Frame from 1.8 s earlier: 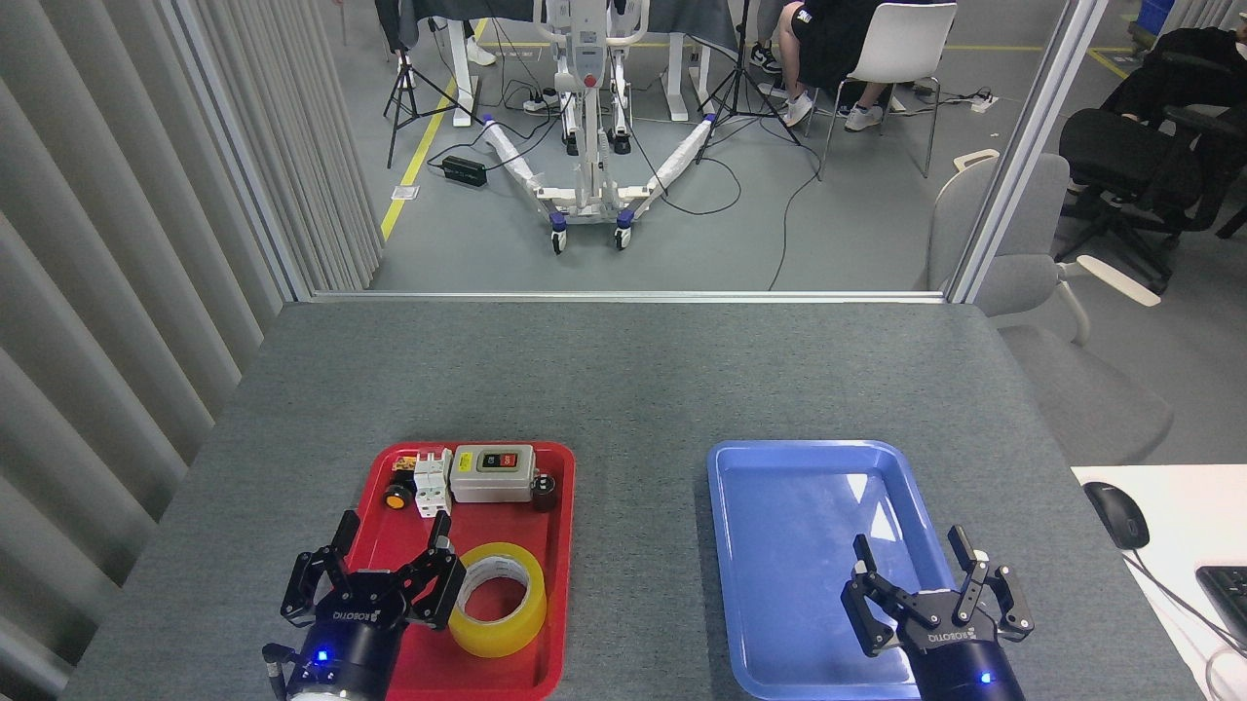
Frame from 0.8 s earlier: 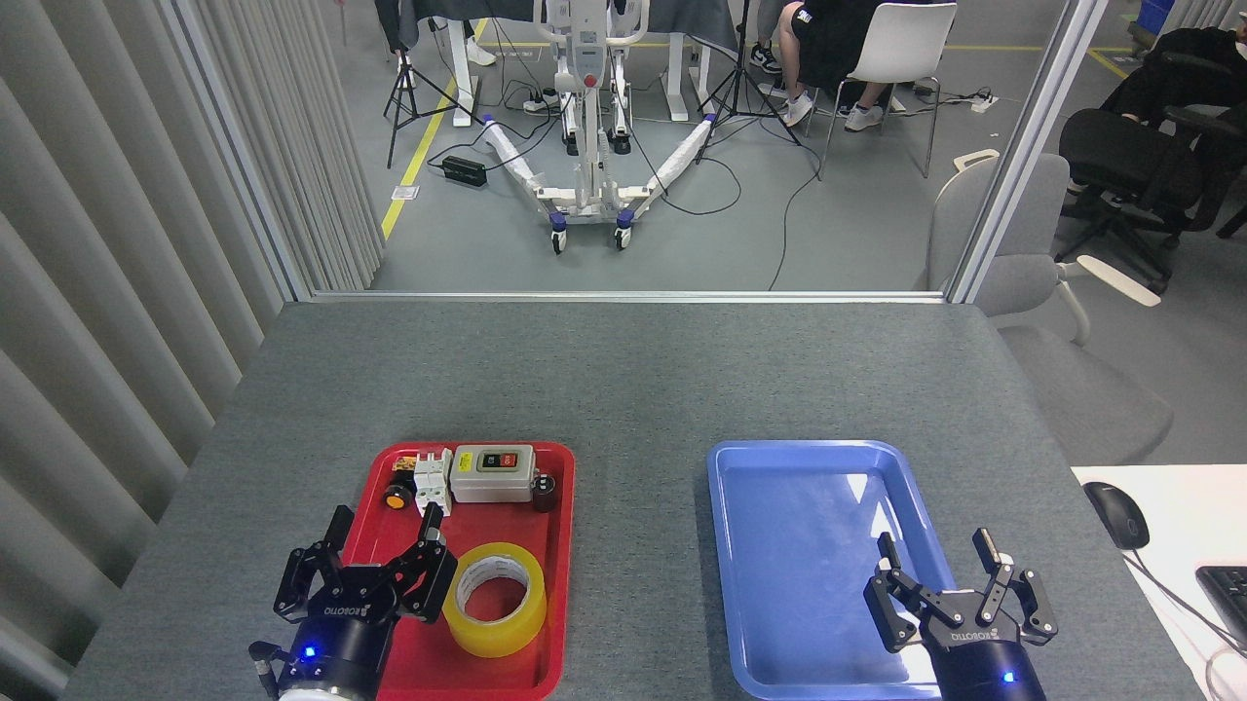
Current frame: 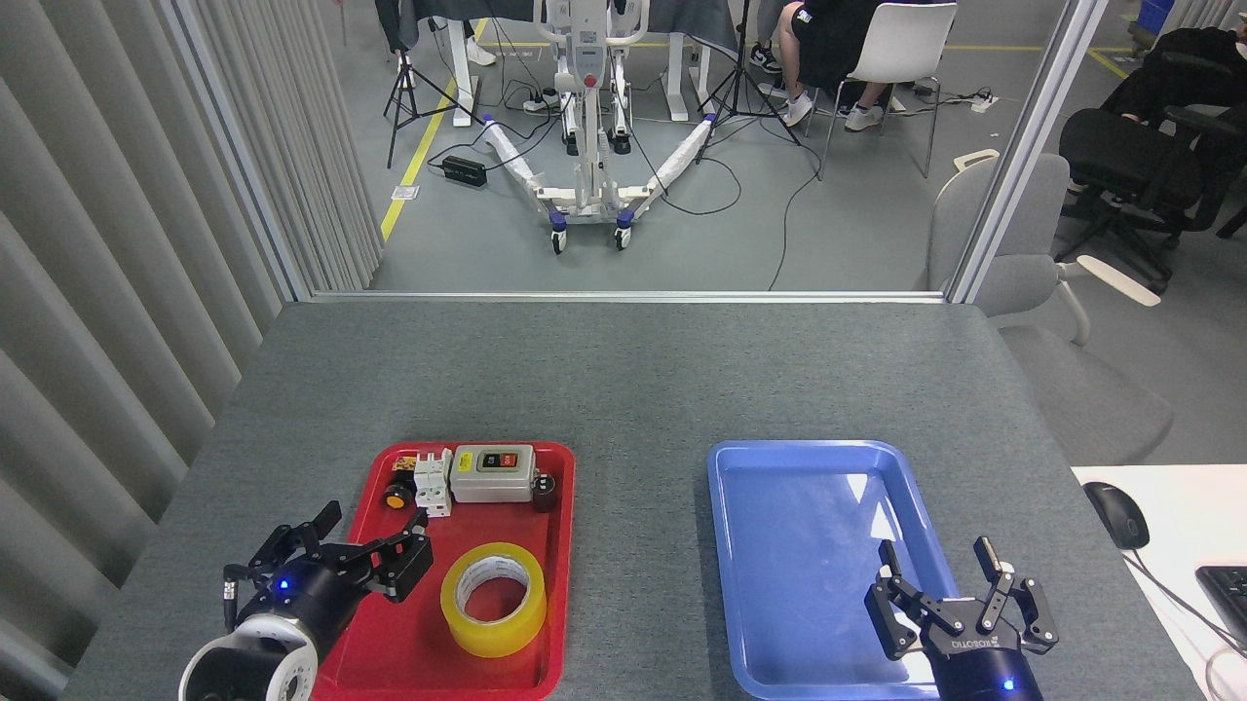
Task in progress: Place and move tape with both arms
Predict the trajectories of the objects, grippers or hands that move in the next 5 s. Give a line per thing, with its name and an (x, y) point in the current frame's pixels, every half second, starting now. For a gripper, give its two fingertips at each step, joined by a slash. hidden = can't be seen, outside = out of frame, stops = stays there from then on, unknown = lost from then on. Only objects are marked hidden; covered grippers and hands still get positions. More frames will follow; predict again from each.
yellow tape roll: (495, 598) (495, 598) (495, 598) (495, 598) (495, 598) (495, 598) (495, 598) (486, 574) (496, 512) (656, 639) (711, 638)
robot's left gripper: (340, 506)/(420, 511) (379, 514)/(455, 517) (405, 554)/(480, 551) (413, 571)/(489, 567) (412, 577)/(487, 573) (415, 596)/(490, 592) (416, 603)/(479, 596) (446, 576)/(446, 576) (465, 514)/(465, 514) (635, 632)/(635, 632) (715, 661)/(715, 661)
robot's right gripper: (976, 538)/(888, 542) (976, 540)/(888, 544) (978, 539)/(889, 544) (991, 540)/(902, 543) (1001, 547)/(911, 548) (1001, 548)/(911, 550) (996, 546)/(906, 548) (995, 552)/(905, 554) (995, 551)/(905, 554) (998, 528)/(907, 531) (962, 531)/(900, 545)

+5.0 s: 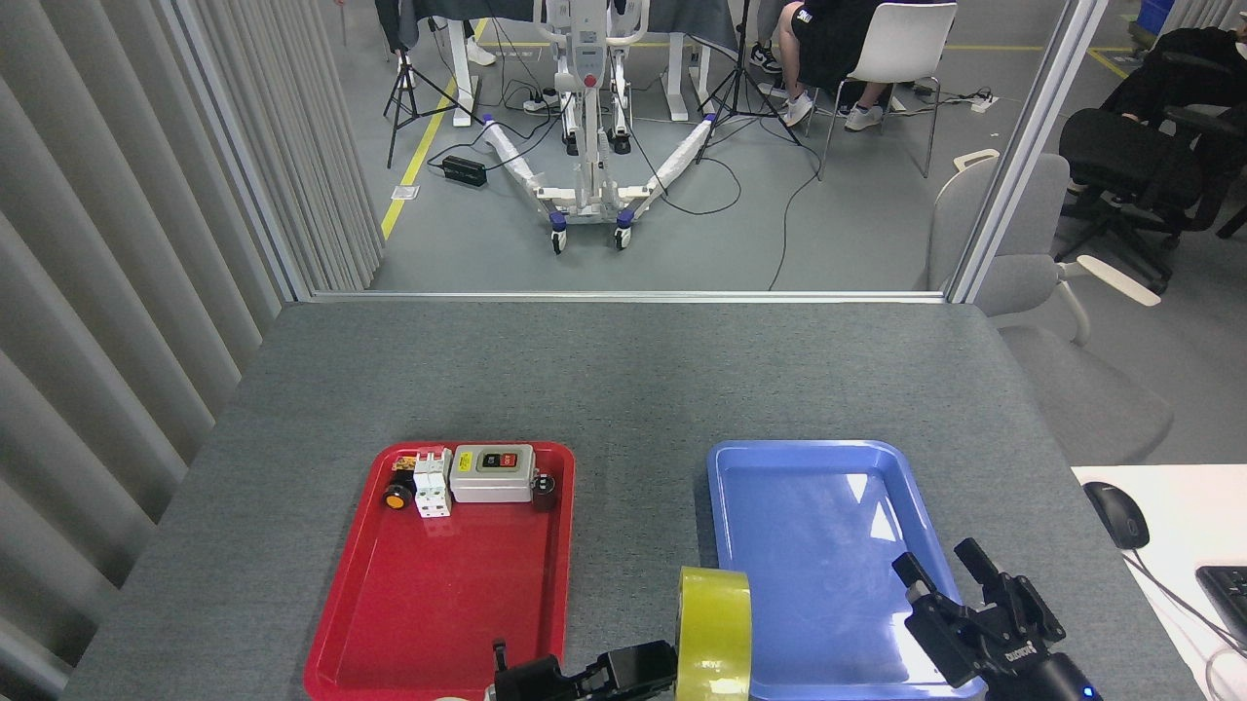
yellow tape roll: (713, 637) (686, 550) (688, 579) (681, 584) (675, 591) (667, 595) (658, 595) (650, 605) (647, 608) (646, 608) (690, 570)
robot's left gripper: (715, 651)/(715, 651) (693, 551)/(693, 551) (696, 580)/(696, 580) (691, 580)/(691, 580) (685, 587)/(685, 587) (679, 590)/(679, 590) (670, 588)/(670, 588) (662, 592)/(662, 592) (658, 599)/(659, 597) (599, 582)/(598, 582) (525, 559)/(523, 552)
robot's right gripper: (962, 538)/(902, 552) (900, 535)/(866, 575) (795, 492)/(773, 555) (721, 502)/(702, 560) (692, 511)/(677, 557) (666, 521)/(652, 567) (639, 542)/(630, 571) (636, 545)/(629, 569) (636, 548)/(629, 572) (635, 547)/(628, 571) (665, 519)/(657, 541)

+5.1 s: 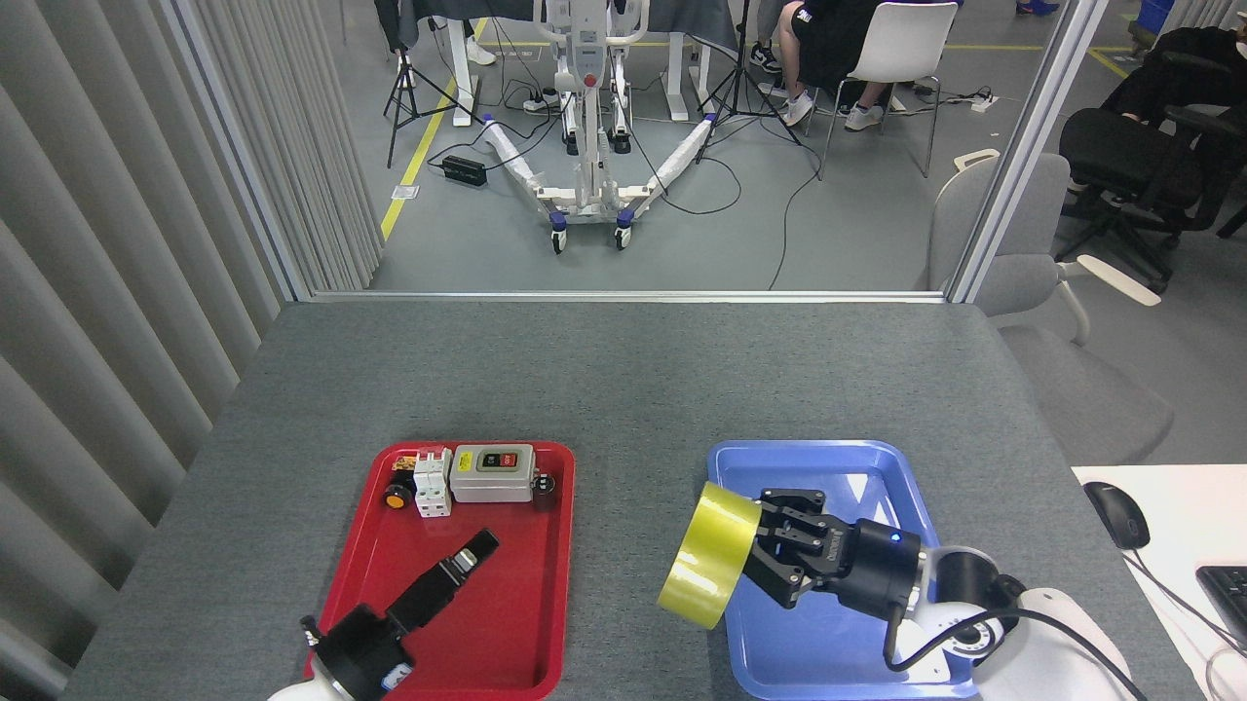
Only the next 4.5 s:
yellow tape roll: (709, 555) (846, 505) (851, 537) (844, 532) (832, 541) (822, 535) stops
robot's left gripper: (487, 541)/(491, 532) (311, 496)/(391, 500) (346, 522)/(438, 521) (363, 531)/(449, 526) (366, 521)/(453, 516) (362, 543)/(447, 537) (351, 539)/(436, 532) (345, 539)/(430, 531) (323, 555)/(408, 542) (319, 552)/(404, 539)
robot's right gripper: (714, 500)/(704, 517) (878, 496)/(859, 495) (894, 542)/(870, 537) (894, 544)/(866, 537) (885, 541)/(852, 531) (885, 508)/(828, 501) (958, 472)/(883, 472) (970, 533)/(883, 542) (980, 538)/(891, 544) (980, 554)/(891, 560)

